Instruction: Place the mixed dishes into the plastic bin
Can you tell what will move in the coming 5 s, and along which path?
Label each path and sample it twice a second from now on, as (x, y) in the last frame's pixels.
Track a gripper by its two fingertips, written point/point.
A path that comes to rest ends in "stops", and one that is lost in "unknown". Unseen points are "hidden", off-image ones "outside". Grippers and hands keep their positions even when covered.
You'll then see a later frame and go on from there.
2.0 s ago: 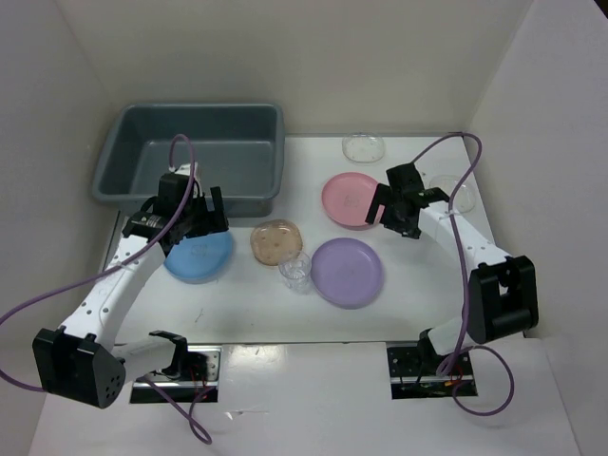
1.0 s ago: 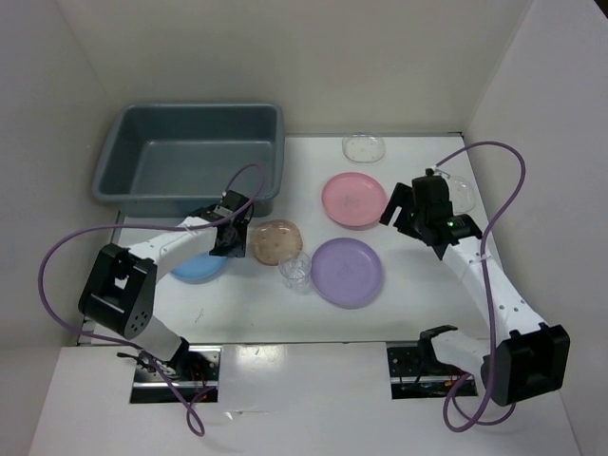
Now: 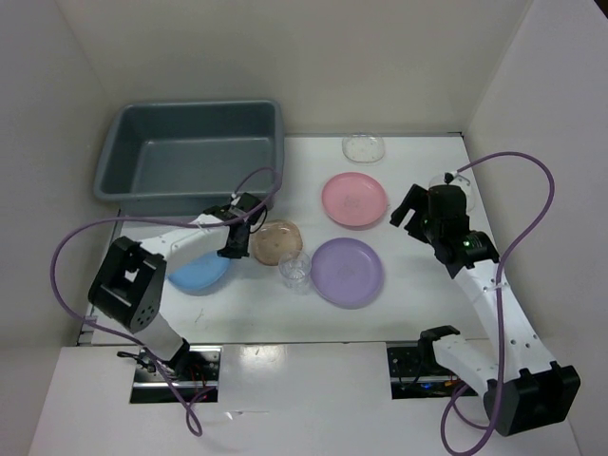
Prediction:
blue plate: (199, 264) (227, 222) (212, 142) (201, 156) (206, 162) hidden hidden (205, 162) stops
pink plate: (354, 199) (354, 199) (354, 199) (354, 199) (354, 199) (354, 199) (354, 199) (354, 199) (351, 179) (353, 172) (347, 184)
robot's left gripper: (232, 256)/(232, 256) (290, 215)/(290, 215) (257, 135)/(257, 135) (218, 155)/(218, 155) (222, 149)/(235, 147) (230, 127)/(257, 121) (260, 198)/(283, 194) (262, 204)/(286, 200) (266, 202)/(290, 198) (304, 206)/(321, 200) (303, 194)/(322, 189)
robot's right gripper: (395, 214)/(421, 228) (393, 217)/(419, 231) (395, 214)/(422, 228) (394, 215)/(421, 229) (393, 215)/(420, 229) (394, 214)/(418, 228) (393, 209)/(403, 217) (381, 209)/(389, 215) (378, 211)/(378, 211) (381, 181)/(381, 181) (381, 193)/(381, 193)

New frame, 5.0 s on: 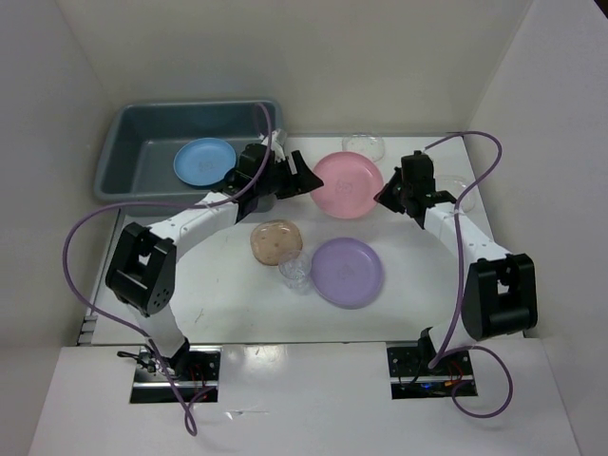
pink plate: (347, 184) (344, 184) (340, 182) (220, 105) (205, 141) (207, 160) stops
robot's left gripper: (304, 188)/(323, 183) (312, 187)/(318, 186) (313, 183)/(313, 183) (247, 129)/(247, 129) (166, 138)/(166, 138) (177, 170)/(184, 164) (173, 157)/(195, 141) (234, 163)/(261, 160) (270, 256)/(296, 261) (277, 257)/(293, 260) (282, 260)/(285, 260)
robot's right gripper: (376, 198)/(376, 198) (376, 197)/(376, 197) (373, 196)/(377, 199) (370, 185)/(390, 197) (374, 194)/(395, 206) (380, 197)/(401, 210) (379, 199)/(399, 212) (376, 203)/(397, 215) (377, 202)/(399, 213) (379, 202)/(400, 214) (380, 206)/(400, 219)

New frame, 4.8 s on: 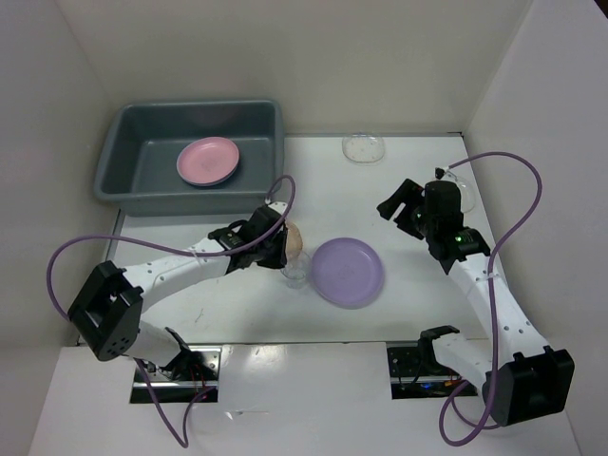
clear plastic cup: (295, 271) (305, 241) (271, 184) (251, 160) (260, 178) stops
purple plate: (347, 273) (351, 272) (351, 272) (351, 272) (351, 272) (351, 272) (351, 272) (351, 272) (351, 272) (354, 265) (358, 255)
robot's left gripper: (282, 261)/(285, 261) (286, 253)/(286, 253) (253, 146)/(253, 146) (239, 157)/(239, 157) (247, 181)/(247, 181) (231, 178)/(259, 177) (222, 131)/(255, 128) (283, 250)/(308, 255) (310, 249)/(333, 256) (321, 259)/(326, 261) (331, 228)/(331, 228)
robot's right gripper: (380, 206)/(400, 219) (380, 208)/(400, 221) (380, 209)/(400, 222) (380, 214)/(401, 227) stops

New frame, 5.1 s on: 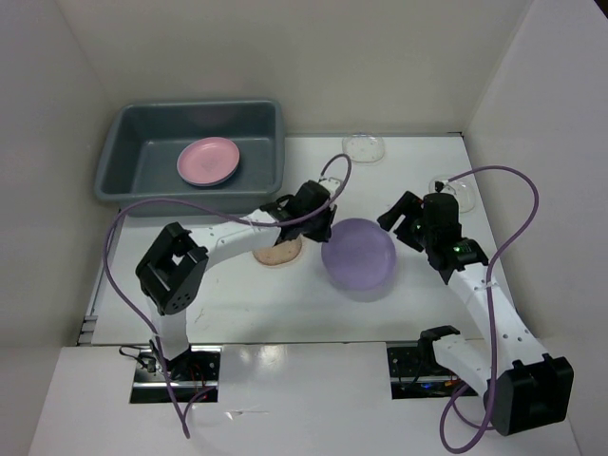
purple plate: (358, 254) (278, 135) (208, 133) (209, 153) (211, 162) stops
translucent brown dish: (276, 242) (276, 242) (276, 242) (276, 242) (276, 242) (276, 242) (276, 242) (276, 242) (295, 236) (304, 166) (232, 157)
robot's left gripper: (329, 234)/(329, 234) (253, 120)/(253, 120) (171, 138)/(171, 138) (173, 162)/(184, 158) (172, 118)/(199, 109) (225, 234)/(242, 226) (241, 259)/(257, 251) (256, 252)/(257, 252) (285, 238)/(285, 238) (256, 148)/(256, 148) (196, 163)/(196, 163)
robot's right gripper: (380, 218)/(400, 232) (398, 201)/(417, 218) (402, 200)/(421, 218) (404, 201)/(423, 219) (396, 201)/(416, 219) (395, 202)/(417, 219) (398, 202)/(420, 218) (404, 201)/(426, 218) (405, 197)/(427, 215) (427, 192)/(448, 211) (433, 195)/(453, 216)

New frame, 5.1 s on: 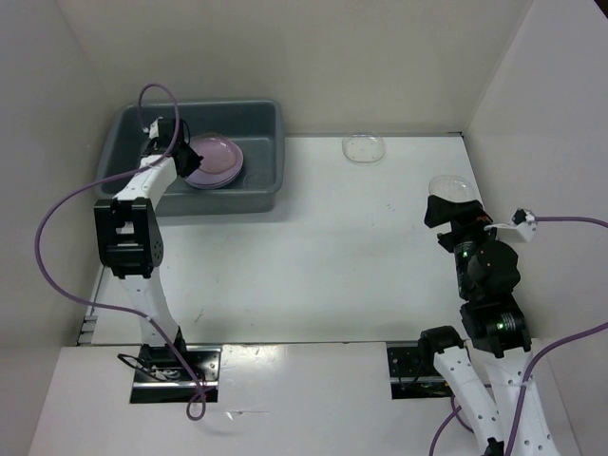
translucent brown dish: (213, 154) (206, 164) stops
robot's left gripper: (197, 166)/(197, 166) (180, 173)/(202, 154) (227, 132)/(251, 122) (273, 213)/(296, 210) (270, 212)/(294, 210) (266, 216)/(291, 214) stops
robot's right gripper: (433, 195)/(453, 216) (426, 195)/(447, 215) (410, 194)/(429, 210) (405, 169)/(405, 169) (376, 156)/(376, 156) (365, 149)/(365, 149) (364, 164)/(364, 164) (350, 169)/(350, 169) (352, 129)/(353, 130) (366, 147)/(366, 147) (363, 156)/(363, 156)

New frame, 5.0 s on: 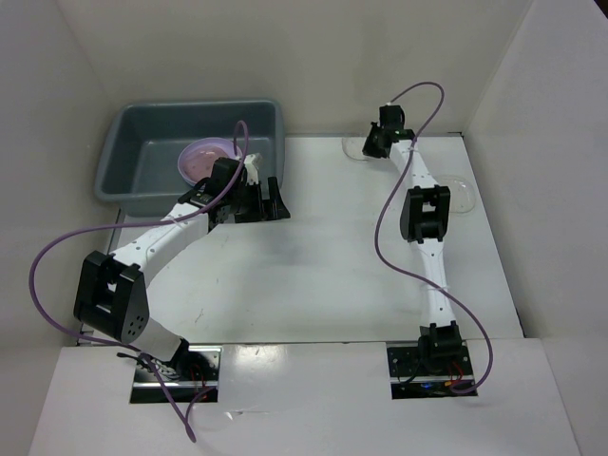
clear square dish: (362, 146) (361, 150) (342, 175) (327, 191) (327, 191) (327, 191) (327, 191) (331, 186) (362, 167) (297, 115) (181, 101)
robot's left gripper: (263, 218)/(289, 215) (263, 218)/(289, 215) (263, 217)/(288, 215) (260, 216)/(285, 214) (296, 226)/(321, 220) (315, 233)/(339, 220) (318, 222)/(333, 203) (320, 206)/(322, 202) (343, 188)/(343, 188) (248, 84)/(248, 84) (179, 149)/(179, 149)
robot's right gripper: (363, 153)/(363, 153) (358, 160)/(358, 160) (326, 180)/(326, 180) (314, 188)/(314, 188) (359, 143)/(372, 147) (375, 153)/(389, 157) (388, 159)/(402, 163) (389, 162)/(404, 166) (396, 158)/(415, 164) (443, 132)/(472, 144) (418, 133)/(446, 146)

